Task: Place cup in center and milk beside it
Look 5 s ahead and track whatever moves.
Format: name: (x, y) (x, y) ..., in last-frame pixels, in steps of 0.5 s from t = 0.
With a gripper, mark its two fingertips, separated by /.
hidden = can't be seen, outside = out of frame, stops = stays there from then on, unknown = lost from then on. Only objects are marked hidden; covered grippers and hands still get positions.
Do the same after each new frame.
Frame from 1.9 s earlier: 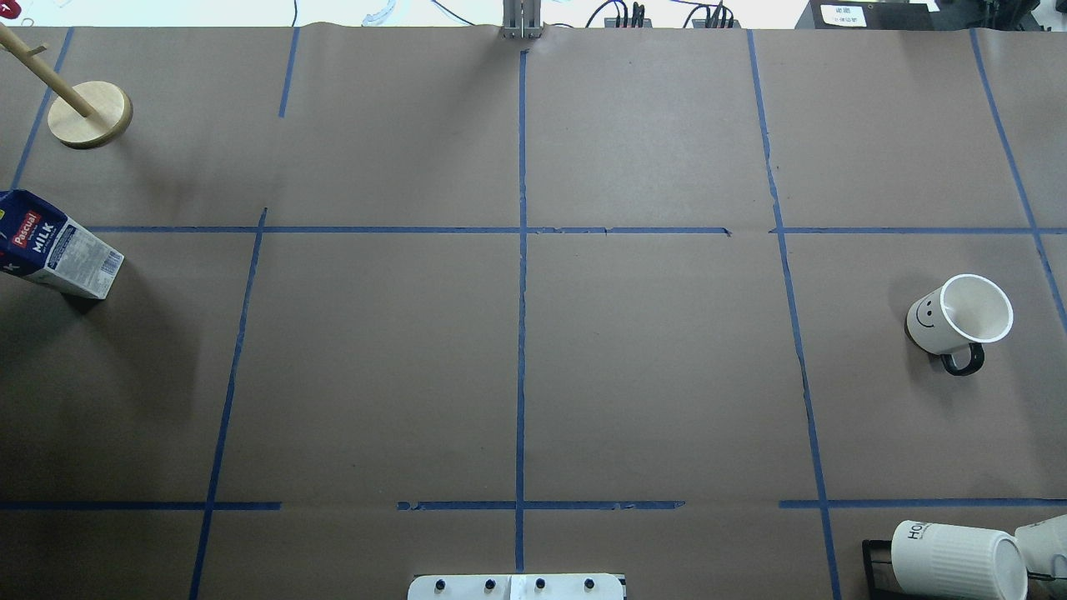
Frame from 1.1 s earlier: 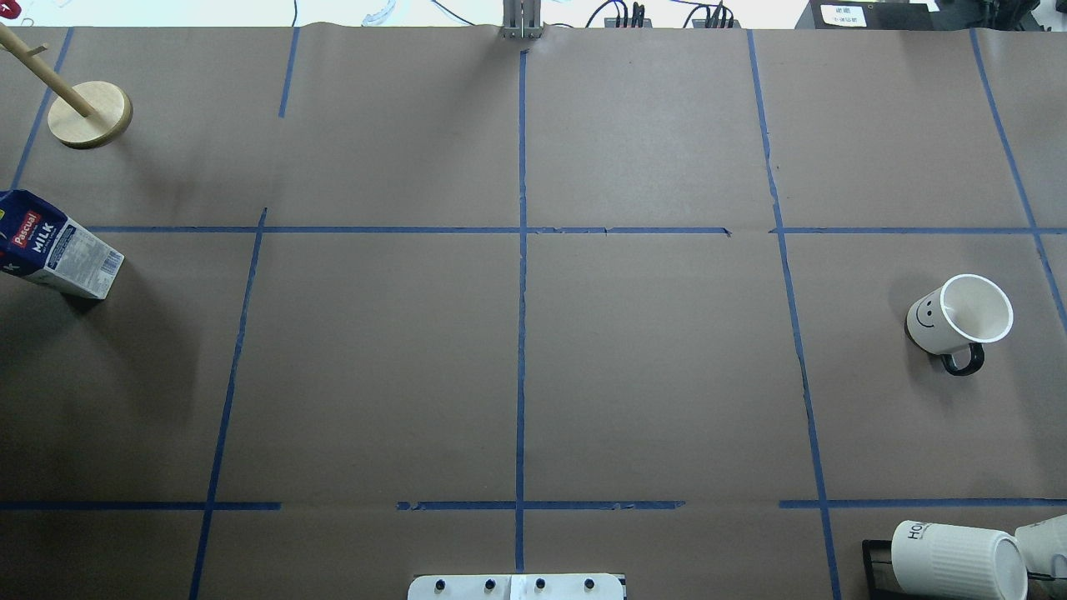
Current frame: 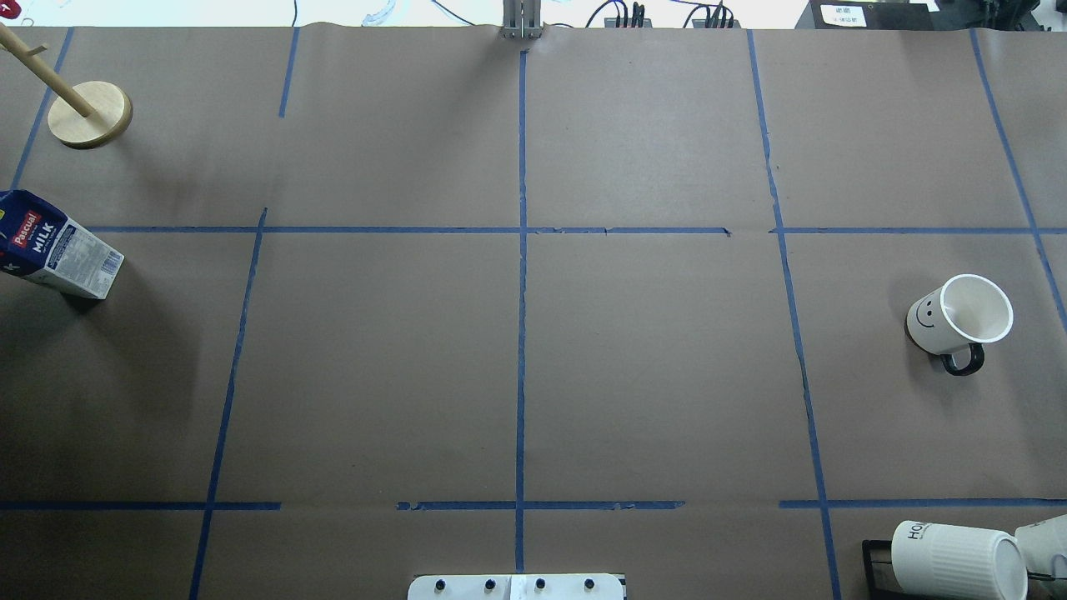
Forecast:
white smiley mug with black handle: (959, 318) (959, 318) (959, 318) (959, 318) (959, 318) (956, 319) (952, 320) (945, 288) (887, 244) (711, 219) (589, 230)
robot's right gripper: outside outside (1064, 237)/outside (1003, 261)/(1062, 268) (983, 286)/(1043, 290) (971, 299)/(1028, 301) (967, 310)/(996, 310) (988, 295)/(991, 295) (929, 240)/(933, 240) (732, 229)/(736, 230) (608, 247)/(611, 249)

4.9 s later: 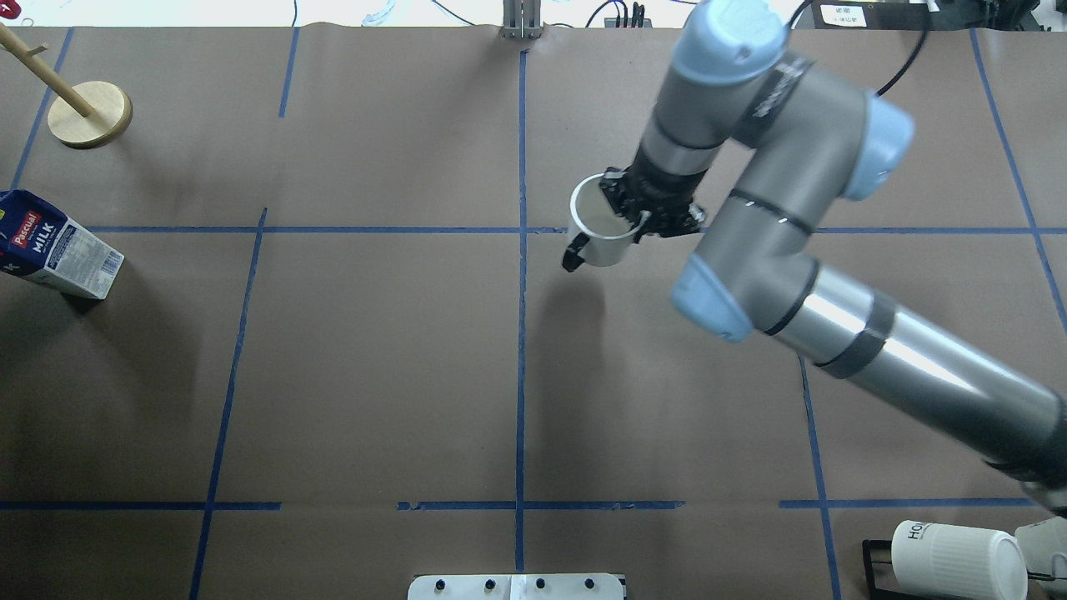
white smiley mug with black handle: (603, 220) (555, 253) (546, 260) (553, 265) stops
robot's left gripper: outside outside outside outside outside outside outside outside/(39, 199) outside/(34, 207) outside/(42, 211) outside/(55, 226)
robot's right gripper: (624, 239)/(628, 241) (587, 267)/(590, 268) (576, 275)/(580, 277) (569, 273)/(589, 283) (555, 250)/(609, 278) (573, 219)/(631, 251) (625, 200)/(687, 232) (643, 193)/(709, 224) (654, 188)/(720, 219) (688, 183)/(758, 211) (719, 174)/(792, 200)

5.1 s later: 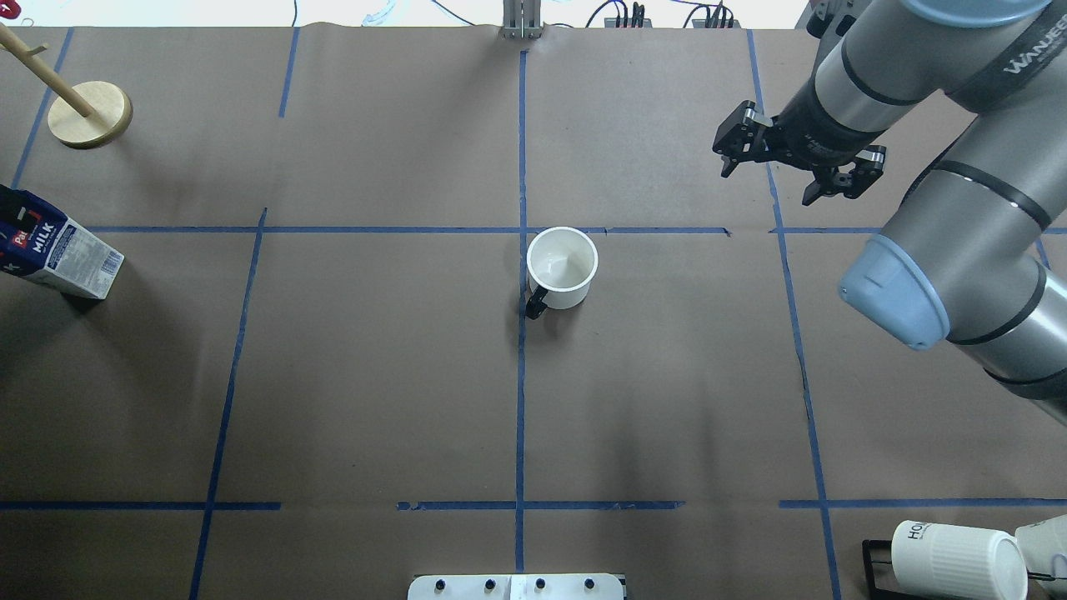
blue and white milk carton: (53, 247) (58, 232) (62, 218) (93, 203) (218, 191) (323, 216) (428, 240) (481, 252) (488, 256) stops
robot's left gripper: outside/(57, 228) (7, 220)/(58, 225) (20, 210)/(47, 213) (40, 168)/(71, 170) (193, 168)/(225, 165) (349, 213)/(381, 210) (429, 216)/(460, 213) (464, 222)/(494, 219) (473, 229)/(503, 227) (455, 227)/(518, 220) (416, 204)/(488, 194)
robot's right gripper: (729, 172)/(803, 197) (760, 169)/(835, 193) (777, 162)/(853, 185) (863, 167)/(942, 180) (1042, 192)/outside outside stops

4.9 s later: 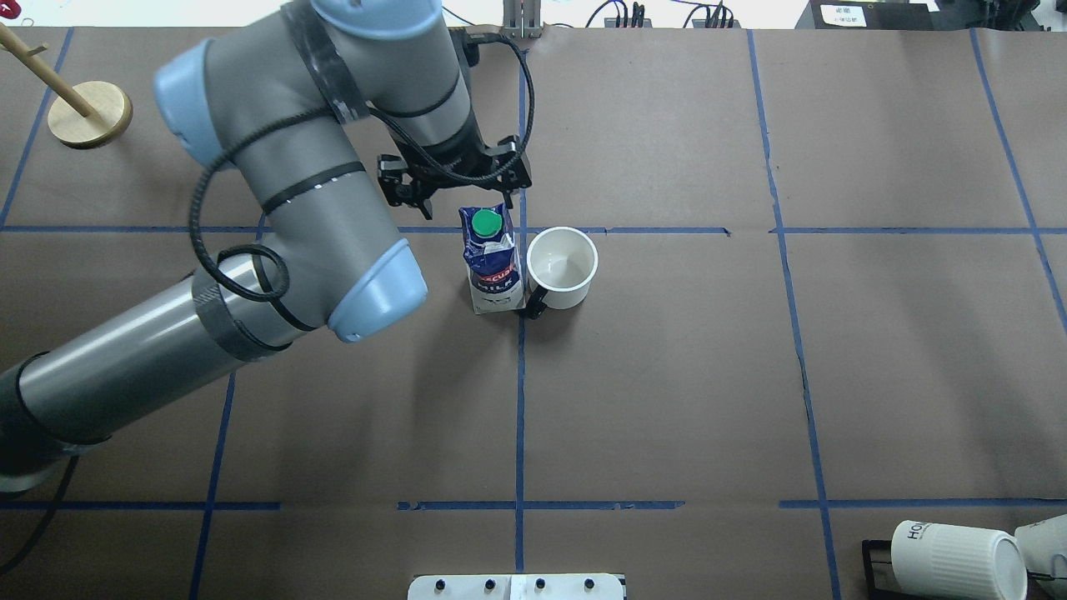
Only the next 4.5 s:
robot's left gripper: (434, 212)/(505, 203) (308, 179)/(383, 176) (68, 165)/(143, 174) outside outside outside outside outside outside outside

